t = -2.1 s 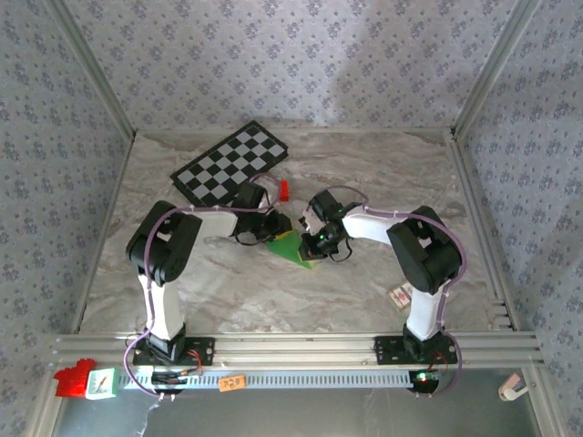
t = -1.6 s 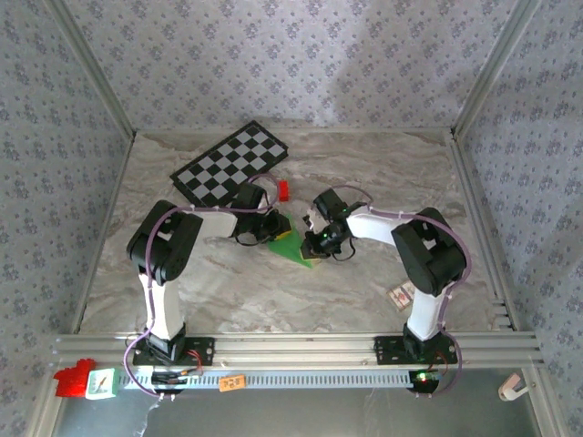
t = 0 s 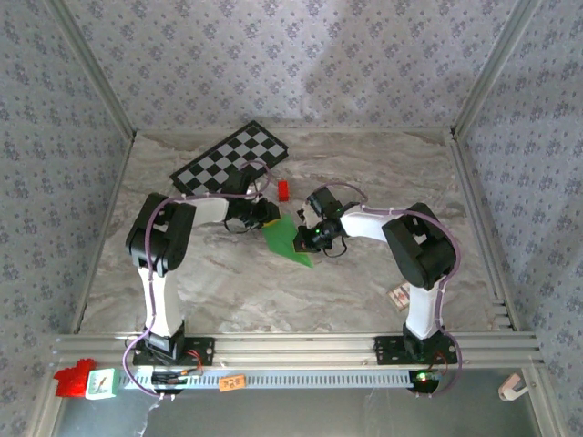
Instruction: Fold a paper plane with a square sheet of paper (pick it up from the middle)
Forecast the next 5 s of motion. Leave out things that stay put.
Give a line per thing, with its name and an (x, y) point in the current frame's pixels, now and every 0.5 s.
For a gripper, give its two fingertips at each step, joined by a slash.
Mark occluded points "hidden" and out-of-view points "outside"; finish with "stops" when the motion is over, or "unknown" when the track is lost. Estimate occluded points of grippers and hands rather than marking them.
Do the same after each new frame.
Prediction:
green folded paper: (285, 239) (285, 239) (285, 239) (286, 239) (286, 239) (286, 239) (286, 239) (286, 239) (286, 239) (287, 238) (284, 226)
robot's left gripper: (274, 220)/(279, 218) (267, 206)/(272, 204) (283, 230)/(286, 229) (282, 232)/(282, 232) (282, 233)/(282, 233) (282, 233)/(282, 233) (283, 233)/(283, 233) (276, 220)/(286, 214) (259, 238)/(270, 226) (265, 233)/(274, 221) (264, 221)/(272, 208)
robot's right gripper: (298, 251)/(298, 251) (298, 251)/(298, 251) (298, 251)/(298, 251) (297, 249)/(298, 250) (292, 247)/(293, 247) (297, 251)/(298, 251) (315, 268)/(315, 268) (304, 234)/(311, 236) (295, 228)/(303, 230) (293, 231)/(296, 232) (294, 215)/(294, 215)

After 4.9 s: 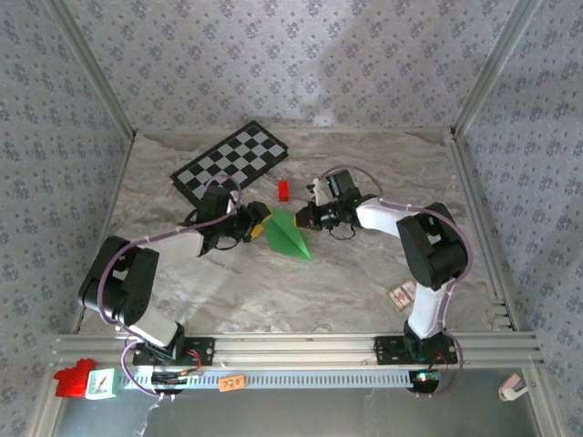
green folded paper: (285, 232) (281, 200) (280, 189) (281, 184) (282, 179) (269, 193) (256, 207) (243, 220) (251, 230) (257, 234) (259, 235)
robot's left gripper: (263, 227)/(271, 214) (273, 208)/(280, 194) (284, 199)/(286, 191) (287, 194)/(288, 190) (285, 194)/(286, 193) (269, 200)/(272, 199) (245, 222)/(247, 223) (246, 231)/(249, 234) (253, 236)/(259, 240) (277, 249)/(287, 252) (268, 244)/(279, 244)
robot's right gripper: (294, 223)/(295, 224) (292, 193)/(292, 194) (289, 182)/(289, 183) (289, 179)/(290, 180) (296, 176)/(299, 183) (324, 182)/(339, 189) (338, 188)/(357, 194) (341, 187)/(360, 194) stops

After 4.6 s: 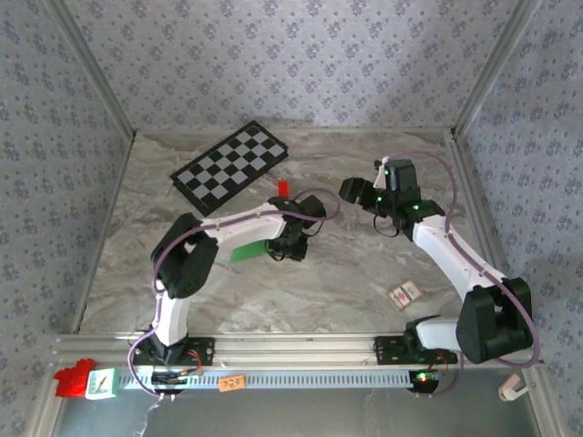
green folded paper: (259, 235) (260, 235) (260, 235) (266, 236) (274, 237) (281, 237) (283, 237) stops
robot's left gripper: (283, 254)/(294, 256) (257, 242)/(267, 241) (248, 237)/(257, 235) (255, 239)/(265, 237) (272, 242)/(279, 241) (273, 243)/(280, 241) (274, 247)/(282, 243) (273, 250)/(277, 248) stops
robot's right gripper: (343, 189)/(361, 197) (341, 189)/(360, 198) (337, 193)/(356, 201) (332, 198)/(351, 206) (304, 221)/(317, 226) (290, 228)/(298, 231) (293, 228)/(301, 231) (293, 228)/(301, 231) (295, 224)/(309, 231) (299, 237)/(312, 245) (295, 242)/(305, 249)

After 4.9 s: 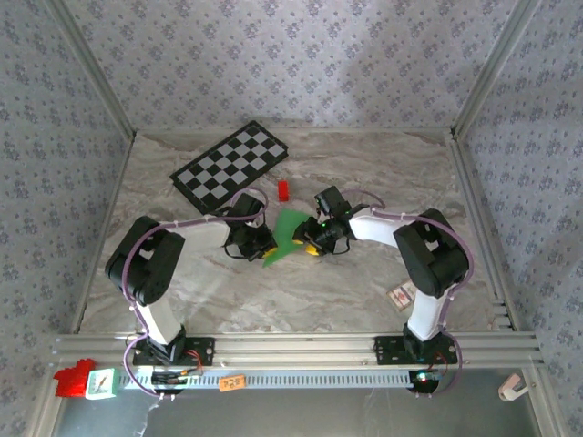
green folded paper: (287, 235) (287, 234) (287, 234) (288, 233) (296, 231) (302, 230) (307, 229) (308, 230) (309, 232) (311, 235) (313, 239)
robot's left gripper: (272, 251)/(274, 250) (272, 252)/(274, 250) (272, 252)/(274, 250) (267, 247)/(275, 241) (270, 238)/(287, 237) (288, 238)/(305, 249) (291, 241)/(305, 253) (295, 244)/(303, 251) (296, 247)/(301, 252) (299, 251)/(300, 252) (301, 255)/(301, 255)
robot's right gripper: (296, 241)/(306, 249) (294, 238)/(302, 244) (295, 235)/(300, 239) (299, 238)/(300, 238) (307, 236)/(307, 237) (313, 231)/(314, 231) (315, 229)/(316, 230) (316, 230)/(316, 231) (316, 230)/(317, 232) (313, 228)/(322, 239) (313, 224)/(326, 239)

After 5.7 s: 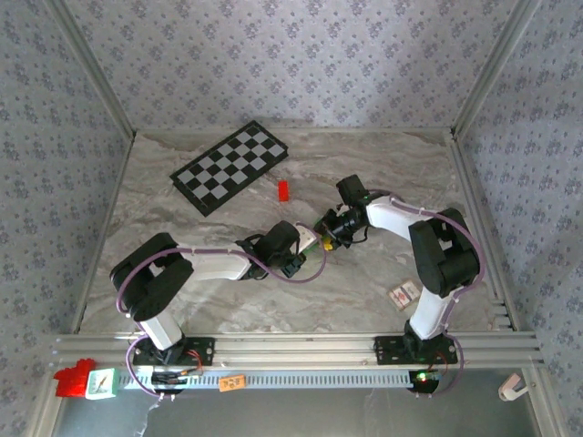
robot's right gripper: (314, 238)/(320, 244) (316, 240)/(317, 242) (316, 239)/(317, 240) (316, 238)/(317, 240) (317, 223)/(331, 236) (333, 213)/(349, 227) (335, 217)/(350, 229) (327, 221)/(339, 230) (316, 232)/(330, 238) (312, 234)/(326, 240) (311, 234)/(327, 240)

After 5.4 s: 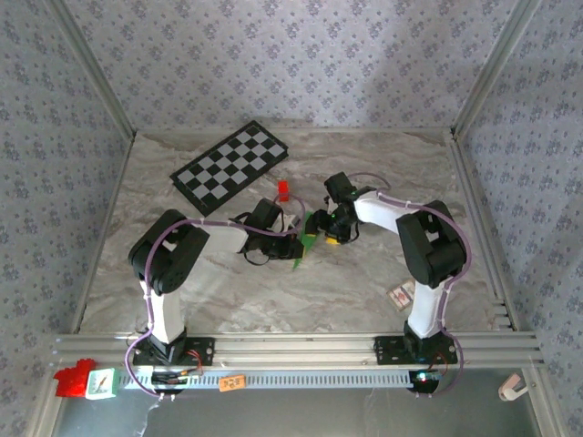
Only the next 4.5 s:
robot's right gripper: (310, 235)/(328, 241) (309, 234)/(327, 241) (317, 226)/(330, 232) (307, 234)/(311, 235) (303, 239)/(307, 241) (303, 239)/(306, 241) (303, 239)/(307, 241) (299, 233)/(304, 235) (300, 237)/(305, 238) (304, 237)/(308, 239)

